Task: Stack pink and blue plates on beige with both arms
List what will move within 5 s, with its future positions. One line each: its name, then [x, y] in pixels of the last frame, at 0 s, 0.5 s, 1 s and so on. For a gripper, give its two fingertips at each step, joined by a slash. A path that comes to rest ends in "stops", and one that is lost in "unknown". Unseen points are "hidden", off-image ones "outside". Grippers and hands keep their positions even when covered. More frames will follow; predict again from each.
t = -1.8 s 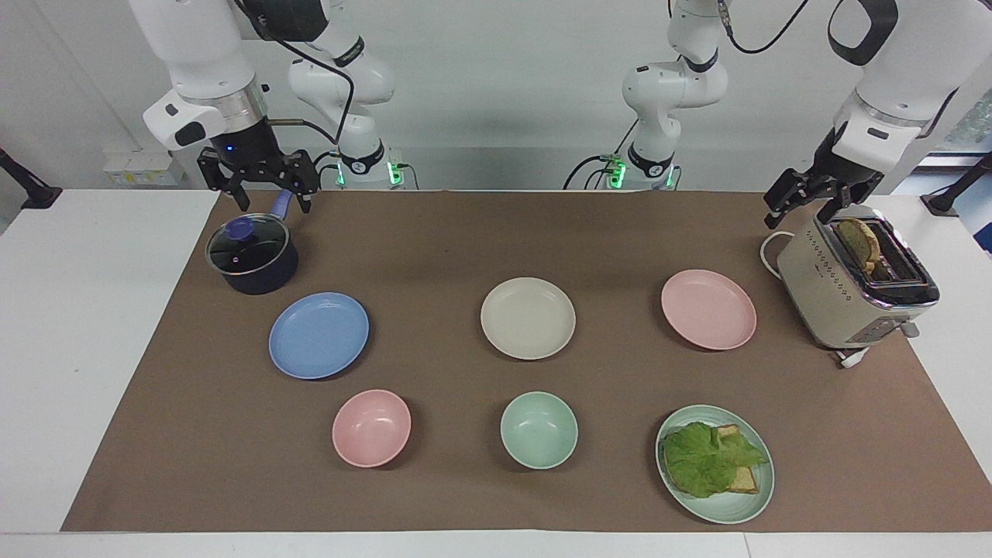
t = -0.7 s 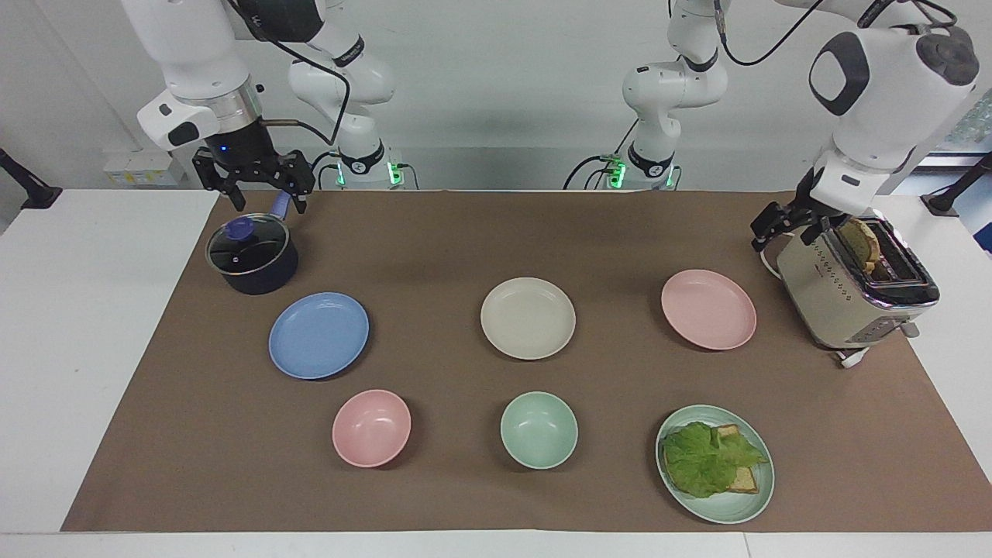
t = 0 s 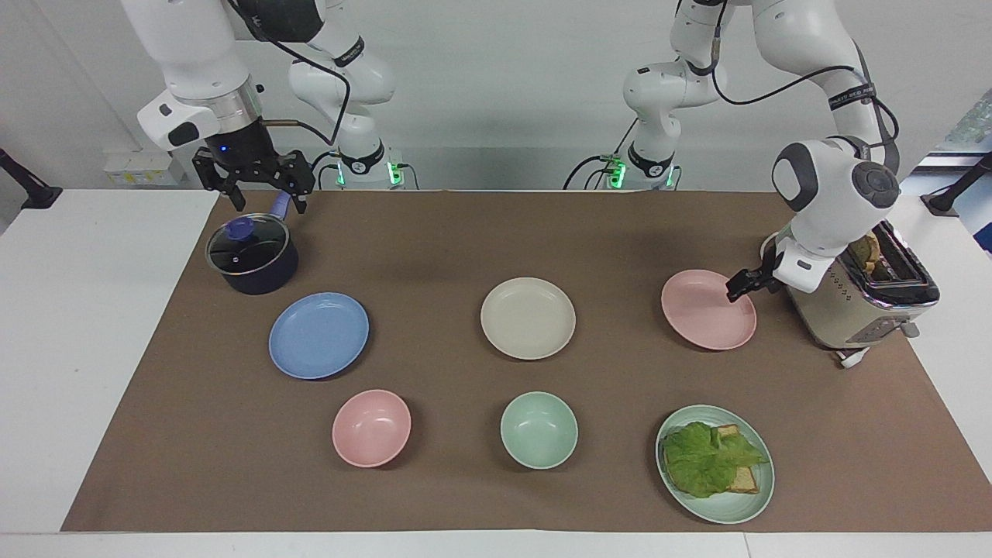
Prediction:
pink plate: [708, 308] [708, 308] [708, 309] [701, 305] [697, 299] [647, 299] [577, 299] [533, 309] stops
robot's left gripper: [733, 299]/[770, 290] [718, 295]/[752, 285] [717, 292]/[743, 285] [735, 290]/[737, 289] [744, 282]/[746, 281] [690, 283]/[692, 283] [617, 282]/[619, 282] [574, 295]/[576, 294] [568, 302]/[593, 296] [648, 320]/[688, 313] [742, 294]/[788, 292]
robot's right gripper: [244, 207]/[300, 209] [240, 207]/[296, 209] [240, 207]/[296, 210] [240, 207]/[296, 210] [240, 207]/[296, 210] [240, 207]/[296, 210] [238, 207]/[294, 210] [235, 208]/[291, 210] [235, 208]/[291, 211] [229, 230]/[284, 231] [239, 288]/[288, 283]

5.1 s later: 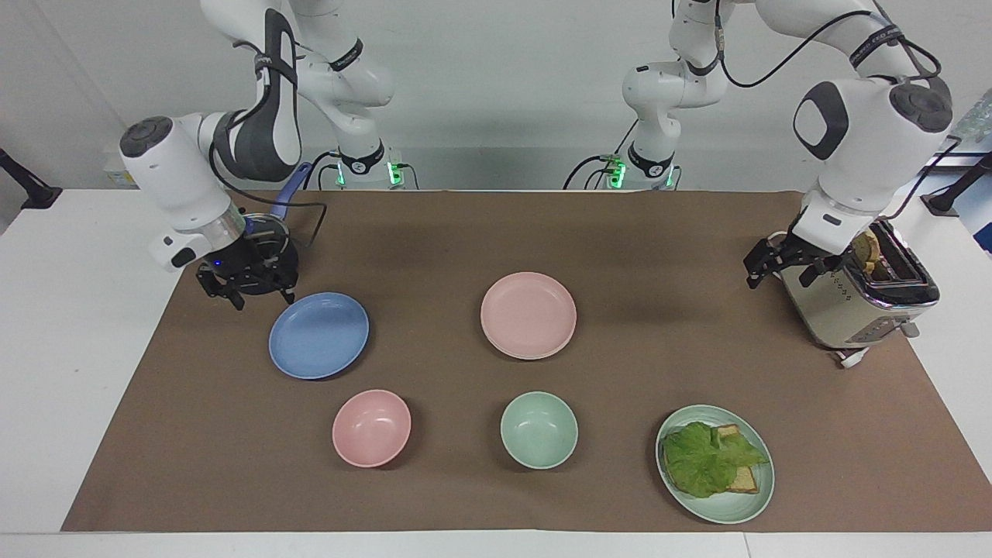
blue plate: [319, 335] [319, 335] [320, 334] [322, 332] [344, 322] [421, 305] [495, 301] [522, 305] [529, 312] stops
robot's left gripper: [754, 285]/[802, 283] [775, 240]/[829, 239] [779, 224]/[833, 222] stops
robot's right gripper: [243, 305]/[290, 299] [249, 328]/[291, 322] [261, 337]/[286, 333] [275, 336]/[277, 335] [290, 321]/[292, 321] [371, 307]/[373, 306] [454, 298]/[457, 297] [477, 307]/[479, 307] [480, 312]/[482, 311] [469, 313]/[492, 312] [449, 310]/[491, 309]

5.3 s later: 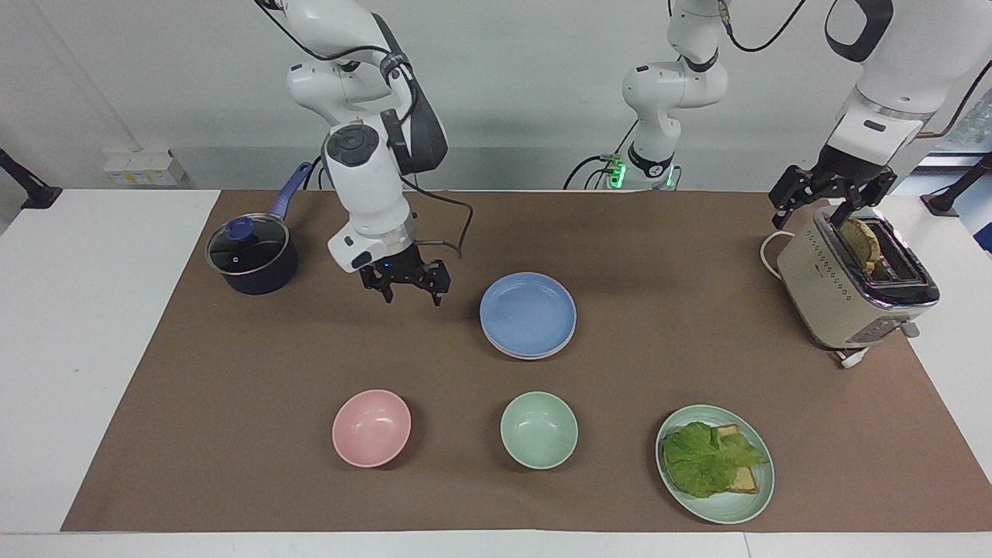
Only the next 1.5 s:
robot's right gripper: [393, 300]/[437, 303] [311, 260]/[359, 266] [260, 210]/[313, 216] [263, 209]/[317, 215]

